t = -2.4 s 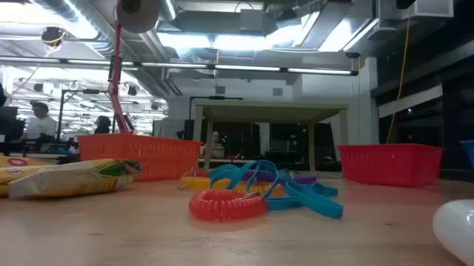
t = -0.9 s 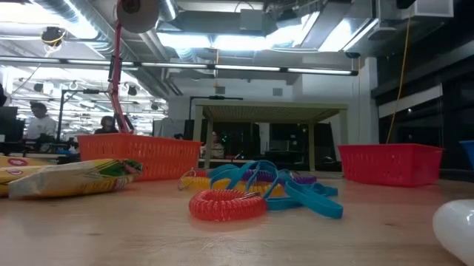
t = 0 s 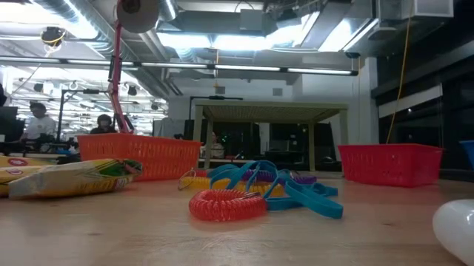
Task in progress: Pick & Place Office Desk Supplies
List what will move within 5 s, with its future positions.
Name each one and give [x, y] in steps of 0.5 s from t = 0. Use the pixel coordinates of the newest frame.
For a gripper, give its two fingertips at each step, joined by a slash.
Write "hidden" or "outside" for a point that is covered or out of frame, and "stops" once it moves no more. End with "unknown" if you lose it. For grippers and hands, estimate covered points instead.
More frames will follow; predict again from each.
yellow snack packet: [15, 164] [15, 164] [15, 164] [15, 164] [15, 164] [15, 164] [15, 164] [14, 164] [13, 164] [10, 160] [96, 18]
robot's left gripper: outside outside outside outside [104, 18]/[106, 4] [29, 72]/[25, 60] [20, 116]/[38, 113] outside outside outside [103, 37]/[111, 29]

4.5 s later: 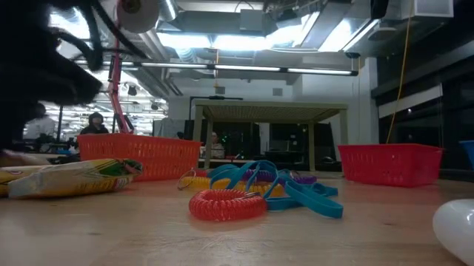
yellow snack packet: [10, 160] [96, 18] [144, 71] hidden hidden hidden hidden hidden hidden hidden hidden
yellow snack packet: [27, 180] [27, 180] [27, 180] [27, 180] [27, 180] [27, 180] [27, 180] [28, 180] [45, 167] [91, 91] [136, 51]
yellow snack packet: [76, 179] [76, 179] [76, 179] [76, 179] [76, 179] [76, 179] [76, 179] [76, 179] [85, 178] [92, 178] [92, 179]
robot's left gripper: outside [103, 37]/[111, 29] [146, 79]/[152, 76] [142, 107]/[154, 101] [111, 52]/[127, 34] outside/[20, 100] outside/[9, 138] outside outside [46, 56]/[62, 42] [132, 68]/[142, 61]

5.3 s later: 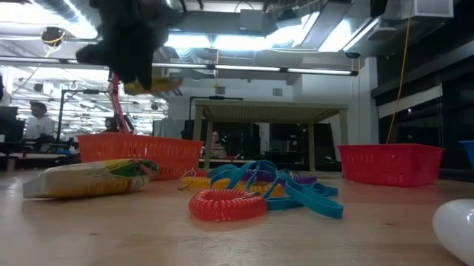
yellow snack packet: [153, 86] [137, 114] hidden hidden hidden hidden hidden hidden hidden hidden hidden
yellow snack packet: [92, 179] [92, 179] [92, 179] [92, 179] [92, 179] [84, 179] [95, 159] [132, 95] [148, 49] [131, 89] [141, 107]
robot's left gripper: [135, 94]/[144, 90] [115, 119]/[124, 118] [119, 110]/[137, 105] [84, 72]/[112, 55] [50, 132]/[84, 118] [55, 179]/[86, 172] [59, 188]/[80, 183] [107, 111]/[123, 98] [152, 51]/[161, 42] [132, 93]/[138, 90] [127, 116]/[132, 113]

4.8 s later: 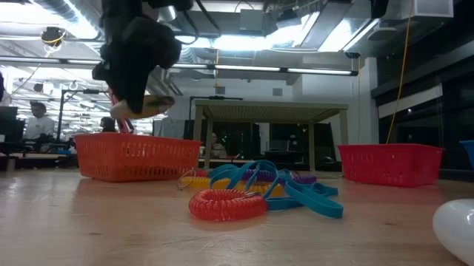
teal rubber band: [308, 185] [308, 185] [308, 185] [308, 185] [308, 185] [308, 185] [308, 185] [308, 185] [308, 185] [313, 186] [301, 148]
robot's left gripper: [130, 114]/[134, 111] [123, 116]/[133, 111] outside outside outside [127, 8]/outside [128, 13]/outside stops
robot's right gripper: outside outside outside [268, 12]/[273, 24] [298, 80]/[310, 89] [324, 138]/[338, 143] [295, 176]/[313, 180] [299, 192]/[316, 194] [301, 205]/[318, 207] [314, 212]/[317, 212] [294, 183]/[294, 184]

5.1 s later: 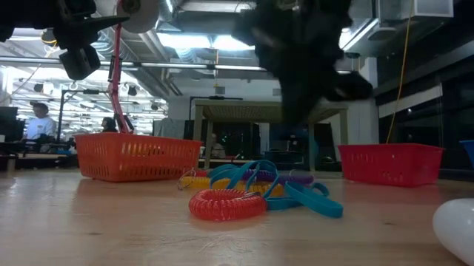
teal rubber band: [298, 138] [337, 100] [368, 115] [396, 135] hidden hidden hidden hidden hidden hidden hidden
robot's right gripper: [274, 147]/[274, 147] [324, 90]/[324, 90] [371, 117]/[371, 117] [395, 146]/[395, 146] [385, 148]/[399, 149] [360, 126]/[381, 131] [280, 80]/[293, 91] [228, 123]/[243, 132] [234, 163]/[249, 168] [238, 178]/[253, 182] [246, 191]/[259, 194]

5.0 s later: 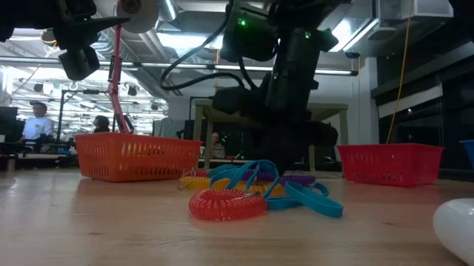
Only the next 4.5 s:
teal rubber band: hidden hidden [226, 87] [314, 63] [384, 44] hidden hidden hidden hidden hidden
robot's right gripper: [246, 191]/[259, 194] [256, 198]/[257, 198] [217, 93]/[217, 93] [300, 30]/[300, 30] [370, 67]/[370, 67] [370, 154]/[370, 154] [364, 160]/[369, 163] [346, 137]/[368, 152] [316, 58]/[333, 76] [272, 88]/[291, 104]

